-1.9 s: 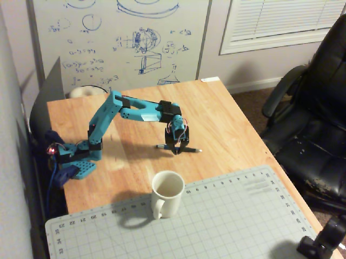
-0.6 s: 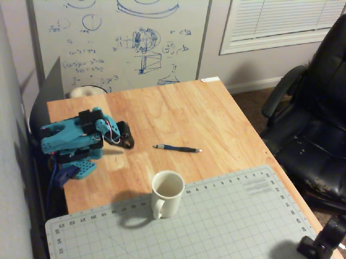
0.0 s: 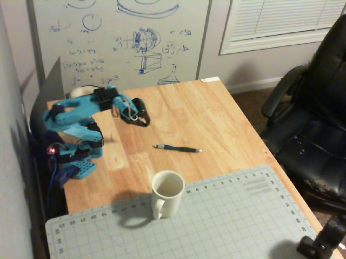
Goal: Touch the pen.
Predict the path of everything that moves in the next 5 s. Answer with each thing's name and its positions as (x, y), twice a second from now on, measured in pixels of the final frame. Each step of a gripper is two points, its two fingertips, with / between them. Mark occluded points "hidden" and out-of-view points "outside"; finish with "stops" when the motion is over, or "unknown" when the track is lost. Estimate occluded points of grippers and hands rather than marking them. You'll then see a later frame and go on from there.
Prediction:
black robot gripper: (145, 126)/(148, 126) (136, 146)/(138, 145) (135, 148)/(137, 147) (144, 138)/(147, 137) (158, 124)/(160, 123) (163, 129)/(165, 128) (166, 133)/(168, 132) (169, 138)/(172, 138) (171, 151)/(174, 151) (174, 156)/(177, 156) (178, 150)/(181, 149)

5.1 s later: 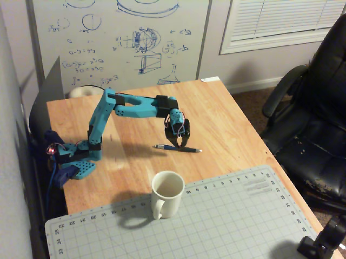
blue and black pen: (178, 148) (178, 148) (178, 148) (178, 148) (178, 148) (178, 148) (178, 148) (178, 149) (177, 153) (177, 155) (177, 156)
black robot gripper: (179, 148)/(182, 148) (178, 140)/(181, 140) (177, 135)/(180, 135) (175, 144)/(178, 144) (175, 141)/(178, 140) (177, 145)/(180, 144) (177, 145)/(180, 145) (176, 147)/(179, 146) (175, 149)/(178, 149) (178, 148)/(181, 147) (185, 149)/(188, 149)

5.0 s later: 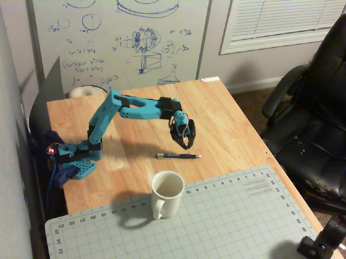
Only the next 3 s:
black robot gripper: (185, 149)/(188, 149) (186, 152)/(189, 152) (187, 155)/(190, 154) stops

